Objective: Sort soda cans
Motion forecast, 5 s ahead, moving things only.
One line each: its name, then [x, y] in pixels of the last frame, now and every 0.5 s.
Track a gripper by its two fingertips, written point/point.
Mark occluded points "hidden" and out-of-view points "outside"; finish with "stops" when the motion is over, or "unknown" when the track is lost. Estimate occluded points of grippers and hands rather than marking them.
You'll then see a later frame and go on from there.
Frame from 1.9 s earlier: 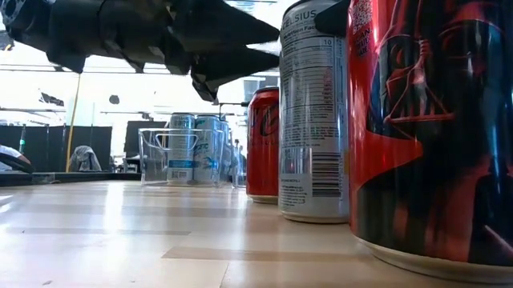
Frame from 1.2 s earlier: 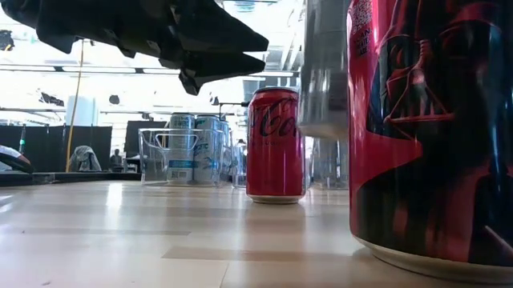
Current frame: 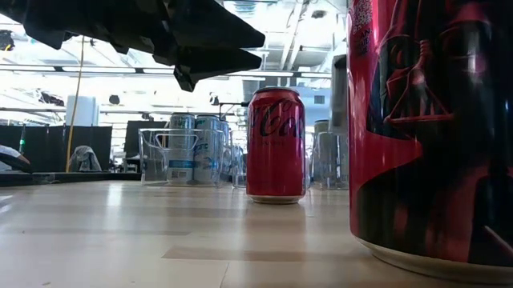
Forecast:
silver Celsius can: [350, 93] [341, 131] [336, 147] stops
red Coca-Cola can: [276, 145] [276, 145] [276, 145] [276, 145] [276, 145] [276, 145] [283, 145] [288, 146] stops
robot's left gripper: [260, 62]/[263, 42] [258, 68]/[261, 50] [255, 78]/[258, 62] [254, 81]/[257, 66] [249, 95]/[251, 81] [246, 110]/[250, 100] [252, 114]/[256, 107] [262, 105]/[263, 96] [269, 89]/[270, 80] stops
robot's right gripper: [335, 73]/[343, 80] [328, 116]/[338, 121] [319, 131]/[331, 137] [317, 127]/[331, 134] [320, 103]/[334, 114] [334, 48]/[338, 72] [354, 24]/[344, 58] [376, 37]/[358, 81] [379, 76]/[368, 113] [398, 104]/[389, 134] [483, 154]/[422, 165]

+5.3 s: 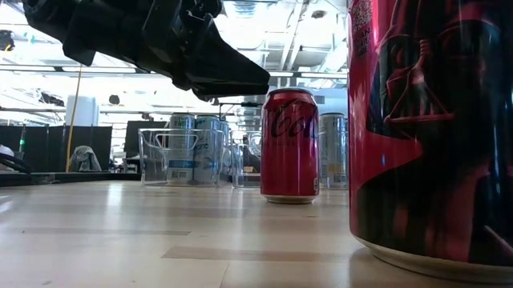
red Coca-Cola can: [290, 146] [290, 146] [288, 146] [288, 146] [283, 145] [271, 144] [263, 144] stops
silver and orange Celsius can: hidden hidden [347, 178] [347, 178] [345, 178] [340, 179] [336, 162] [337, 103] [341, 51] hidden hidden
robot's left gripper: [267, 90]/[268, 80] [267, 90]/[268, 80] [253, 118]/[254, 111] [240, 133]/[237, 129] [214, 160]/[203, 162] [212, 163]/[198, 169] [208, 170]/[195, 176] [217, 156]/[208, 162] [219, 62]/[211, 56] [222, 85]/[215, 83] [235, 75]/[232, 72]
robot's right gripper: outside/[452, 174] [426, 172]/[414, 169] [386, 166]/[398, 169] [343, 163]/[374, 170] [316, 165]/[356, 176] [311, 205]/[353, 215] [313, 193]/[345, 202] [294, 66]/[316, 85] [338, 18]/[361, 23] [394, 61]/[414, 67] [394, 72]/[413, 78]

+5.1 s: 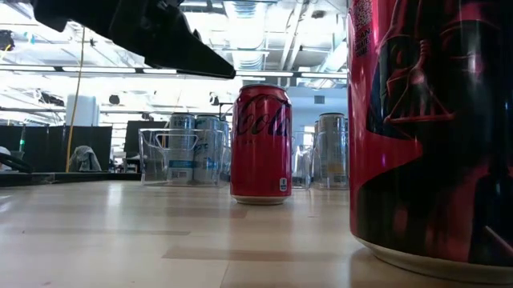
silver and orange Celsius can: hidden hidden hidden [348, 58] [287, 17] [278, 18] [323, 26] [344, 44] hidden hidden hidden
robot's left gripper: [235, 75]/[232, 72] [234, 77]/[230, 76] [231, 83]/[227, 83] [230, 84]/[226, 84] [227, 83]/[221, 82] [220, 94]/[213, 93] [215, 102]/[209, 100] [219, 94]/[214, 91] [219, 95]/[213, 92] [222, 96]/[217, 94] [224, 93]/[219, 91]
robot's right gripper: [392, 75]/[413, 80] [371, 71]/[394, 73] [356, 93]/[379, 93] [325, 48]/[347, 47] outside/[288, 1] outside/[279, 5] [317, 3]/[323, 16] [353, 40]/[357, 52] [370, 90]/[379, 99] [367, 105]/[378, 112] [364, 123]/[375, 127]

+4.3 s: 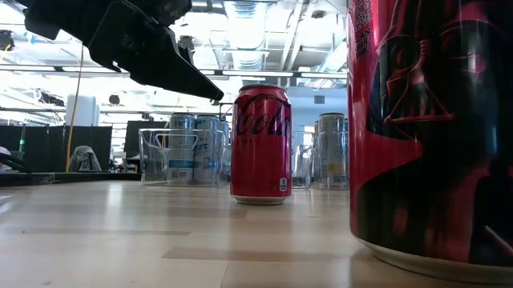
robot's left gripper: [222, 96]/[217, 94] [223, 93]/[219, 92] [224, 93]/[219, 91] [223, 94]/[219, 92] [223, 94]/[218, 92] [220, 100]/[215, 98] [222, 95]/[218, 92] [239, 77]/[234, 57] [245, 82]/[239, 55] [265, 109]/[262, 90] [270, 118]/[269, 100]
robot's right gripper: [369, 98]/[379, 106] [365, 117]/[376, 121] [362, 123]/[372, 128] [359, 131]/[373, 136] [355, 124]/[371, 132] [355, 114]/[370, 121] [364, 39]/[361, 66] outside/[357, 21] outside/[354, 25] stops

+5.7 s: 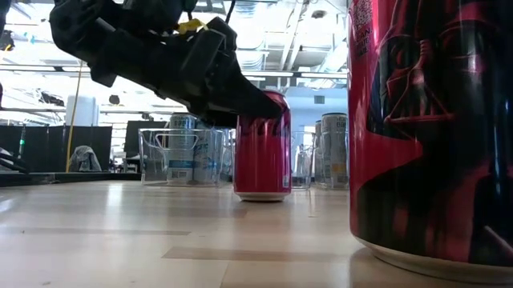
red Coca-Cola can: [263, 145] [267, 135] [271, 126] [276, 116] [278, 143] [287, 149] [287, 153] [284, 156] stops
robot's left gripper: [269, 128]/[277, 116] [260, 90]/[268, 71] [271, 60]/[283, 46] [271, 108]/[285, 101] [277, 133]/[291, 130] [290, 136]/[304, 134] [292, 135]/[308, 130] [287, 108]/[302, 103] [285, 39]/[283, 13] [298, 35]/outside [336, 69]/[298, 11]
robot's right gripper: outside/[354, 26] outside outside outside outside outside outside outside outside outside outside

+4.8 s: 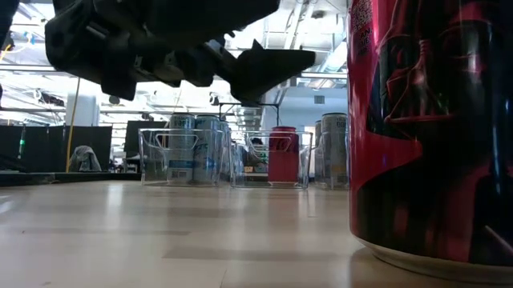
red and black Darth Vader can: [449, 108] [461, 108] [470, 108] [470, 108] [470, 108] [470, 108] [385, 74] [295, 34] [263, 61] [264, 117] [265, 126]
robot's left gripper: [311, 57]/[273, 3] [381, 96]/[356, 33] [389, 87]/[347, 10] [414, 71]/outside [472, 126]/[498, 46] outside [419, 53]/[442, 5] [302, 13]/outside [271, 61]/[281, 51] [269, 114]/[281, 109] [267, 126]/[281, 121]

